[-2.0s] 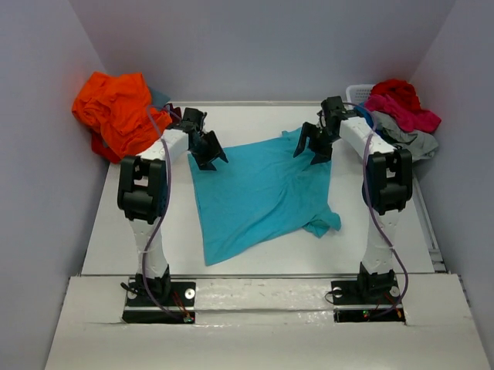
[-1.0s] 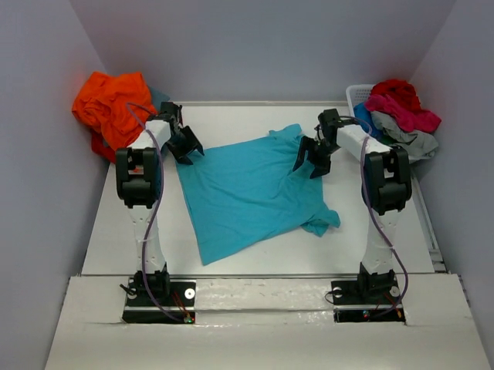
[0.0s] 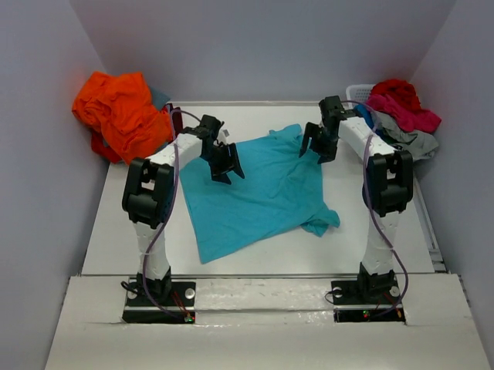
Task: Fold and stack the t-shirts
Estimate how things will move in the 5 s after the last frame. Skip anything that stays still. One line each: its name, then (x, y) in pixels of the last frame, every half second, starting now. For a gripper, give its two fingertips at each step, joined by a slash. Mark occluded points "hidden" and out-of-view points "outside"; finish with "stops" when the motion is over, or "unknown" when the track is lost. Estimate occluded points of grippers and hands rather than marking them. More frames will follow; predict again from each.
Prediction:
robot's left gripper: (231, 182)/(243, 176) (230, 194)/(242, 188) (229, 194)/(242, 188) (229, 193)/(242, 188) (228, 200)/(240, 194) (221, 208)/(233, 200) (214, 210)/(226, 201) (212, 211)/(224, 202) (214, 199)/(226, 191) (214, 183)/(226, 176) (208, 184)/(219, 175)
robot's right gripper: (300, 156)/(317, 162) (302, 127)/(318, 135) (305, 139)/(319, 147) (305, 140)/(311, 144) (309, 147)/(309, 147) (316, 147)/(316, 147) (326, 143)/(326, 143) (321, 131)/(339, 142) (315, 142)/(334, 153) (297, 176)/(318, 184) (309, 191)/(331, 201)

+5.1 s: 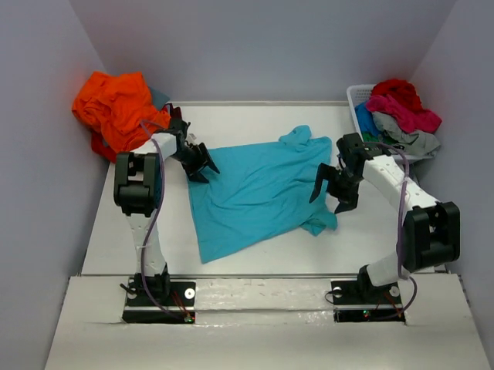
turquoise t-shirt: (259, 190) (256, 186) (252, 181) (248, 177) (244, 172) stops
robot's left gripper: (208, 181)/(219, 172) (205, 174)/(215, 164) (196, 164)/(206, 154) stops
robot's right gripper: (310, 201)/(333, 211) (315, 214)/(339, 224) (314, 219)/(338, 228) (311, 220)/(315, 222) (308, 191)/(308, 191) (295, 177)/(308, 181) (288, 182)/(302, 185) (295, 186)/(311, 190) (293, 202)/(308, 206) (290, 209)/(302, 213) (287, 196)/(295, 199)

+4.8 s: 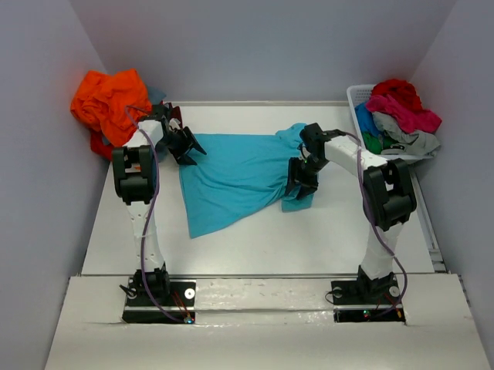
robot's left gripper: (195, 164)/(205, 154) (195, 164)/(205, 154) (195, 164)/(204, 154) (194, 164)/(203, 154) (193, 164)/(202, 154) (193, 164)/(202, 154) (192, 164)/(202, 155) (201, 170)/(214, 163) (207, 192)/(222, 186) (213, 198)/(227, 192) (215, 217)/(229, 211)
robot's right gripper: (285, 196)/(296, 199) (294, 201)/(294, 201) (311, 192)/(311, 192) (323, 195)/(323, 195) (346, 191)/(346, 191) (351, 190)/(351, 190) (327, 194)/(349, 202) (317, 193)/(338, 200) (305, 160)/(325, 168) (292, 149)/(308, 157) (288, 152)/(303, 160)

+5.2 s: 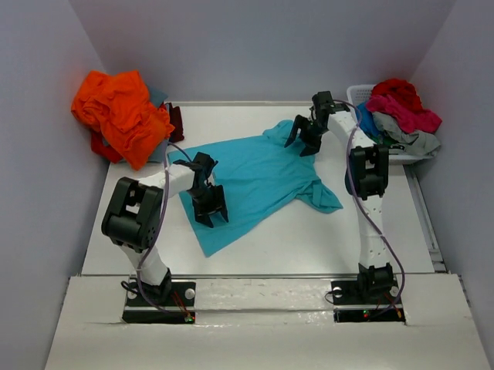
robot's left gripper: (213, 226)/(228, 221) (207, 235)/(223, 230) (204, 235)/(220, 230) (204, 211)/(220, 207) (215, 189)/(230, 186) (211, 179)/(225, 175) (213, 173)/(227, 169) (213, 173)/(226, 168) (210, 172)/(224, 167) stops
robot's right gripper: (286, 147)/(301, 155) (295, 138)/(309, 146) (300, 137)/(314, 145) (302, 137)/(317, 145) (300, 137)/(316, 144) (302, 156)/(318, 163) (303, 170)/(317, 176) (301, 193)/(314, 197) (297, 186)/(308, 189) (297, 179)/(308, 182) (303, 188)/(313, 190)

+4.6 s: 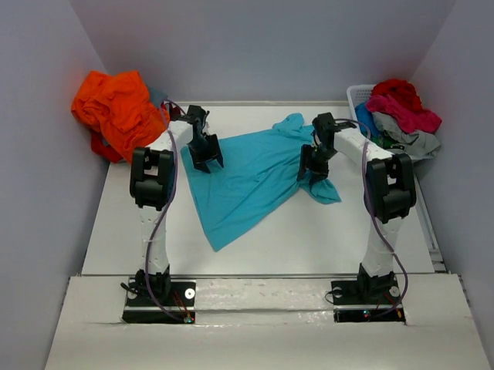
turquoise t-shirt: (254, 175) (254, 175) (253, 175) (252, 176) (252, 177) (252, 179) (252, 182) (250, 186) (249, 190) (247, 193) (249, 197)
robot's left gripper: (209, 172)/(222, 166) (208, 172)/(222, 166) (208, 172)/(221, 166) (208, 172)/(221, 166) (206, 172)/(218, 166) (201, 172)/(213, 164) (197, 172)/(208, 164) (192, 171)/(204, 163) stops
robot's right gripper: (298, 180)/(309, 183) (303, 188)/(313, 190) (303, 191)/(306, 192) (303, 194)/(306, 195) (309, 201)/(309, 201) (322, 200)/(322, 200) (336, 205)/(336, 205) (349, 214)/(349, 214) (355, 224)/(355, 224) (360, 231)/(360, 231) (353, 210)/(370, 223)

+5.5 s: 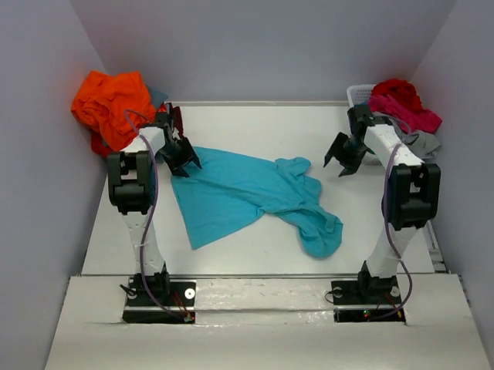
turquoise t-shirt: (249, 197) (249, 197) (249, 197) (249, 197) (250, 193) (256, 179) (261, 172) (261, 175) (261, 176) (257, 173) (254, 171)
robot's left gripper: (189, 176)/(201, 168) (190, 177)/(202, 169) (190, 177)/(203, 169) (190, 177)/(203, 169) (189, 177)/(202, 169) (193, 176)/(207, 170) (195, 172)/(210, 167) (197, 158)/(214, 154) (197, 153)/(213, 149) (185, 146)/(201, 141) (194, 146)/(211, 143)
robot's right gripper: (325, 166)/(338, 175) (300, 148)/(313, 154) (300, 157)/(314, 163) (304, 165)/(308, 167) (304, 154)/(304, 154) (311, 122)/(311, 122) (315, 111)/(315, 111) (316, 123)/(316, 123) (315, 126)/(315, 126) (312, 130)/(312, 130) (311, 131)/(311, 131)

